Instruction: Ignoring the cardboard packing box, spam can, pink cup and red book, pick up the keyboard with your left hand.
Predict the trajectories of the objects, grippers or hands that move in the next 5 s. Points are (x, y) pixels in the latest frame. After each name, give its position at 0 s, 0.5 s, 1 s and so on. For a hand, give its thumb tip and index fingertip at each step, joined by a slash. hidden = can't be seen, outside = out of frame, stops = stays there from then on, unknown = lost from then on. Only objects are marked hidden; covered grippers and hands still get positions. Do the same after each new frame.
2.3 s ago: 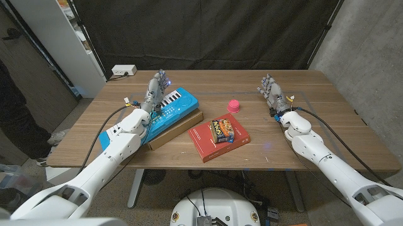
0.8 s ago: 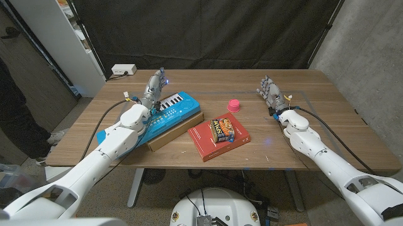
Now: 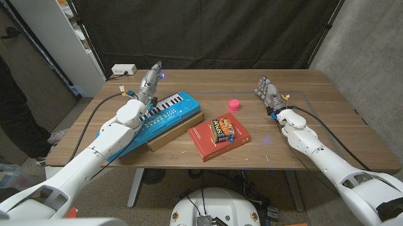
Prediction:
left robot hand: (159, 62)/(161, 65) (157, 58)/(159, 61) (155, 55)/(157, 57) (150, 53)/(154, 56) (145, 52)/(151, 54) (139, 50)/(146, 53) (132, 48)/(140, 52) (126, 48)/(135, 52) (124, 54)/(133, 56) (123, 60)/(131, 59) (125, 64)/(131, 63)

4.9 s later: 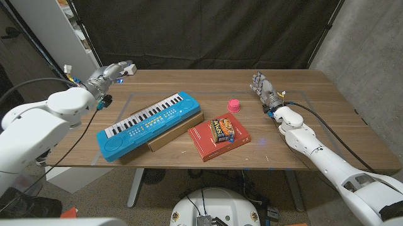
left robot hand: (125, 63)/(132, 62) (127, 67)/(128, 67) (129, 71)/(122, 75) (126, 75)/(117, 83) (122, 79)/(114, 87) (122, 83)/(114, 93) (123, 89)/(117, 101) (126, 93)/(120, 106) (128, 97)/(122, 110) (132, 101)/(125, 114) (138, 106)/(129, 117)
right robot hand: (250, 85)/(259, 72) (249, 86)/(258, 72) (248, 86)/(256, 72) (248, 87)/(255, 72) (246, 88)/(253, 74) stops

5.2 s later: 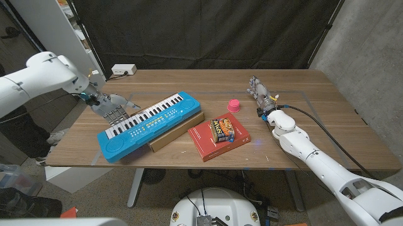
blue toy keyboard: (150, 126) (149, 128) (149, 130) (148, 129) (147, 121) (146, 115) (146, 114) (148, 112) (150, 108) (150, 100) (149, 92)
brown cardboard box: (166, 123) (166, 124) (166, 125) (166, 124) (166, 117) (166, 112) stops
left robot hand: (140, 108)/(130, 119) (137, 116)/(130, 122) (134, 124)/(129, 125) (132, 128)/(129, 126) (133, 119)/(129, 121) (134, 115)/(129, 118) (134, 113)/(129, 116) (134, 108)/(129, 112) (135, 102)/(129, 107) (134, 96)/(128, 101) (133, 90)/(127, 96)

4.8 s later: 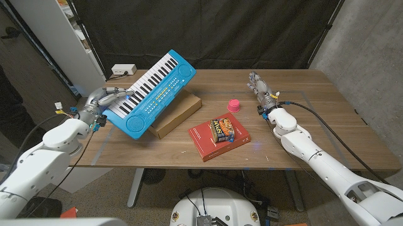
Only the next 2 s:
blue toy keyboard: (150, 95) (149, 87) (148, 80) (147, 74) (146, 67)
left robot hand: (133, 92)/(128, 98) (132, 87)/(127, 92) (130, 81)/(126, 87) (129, 76)/(125, 82) (127, 71)/(124, 76)

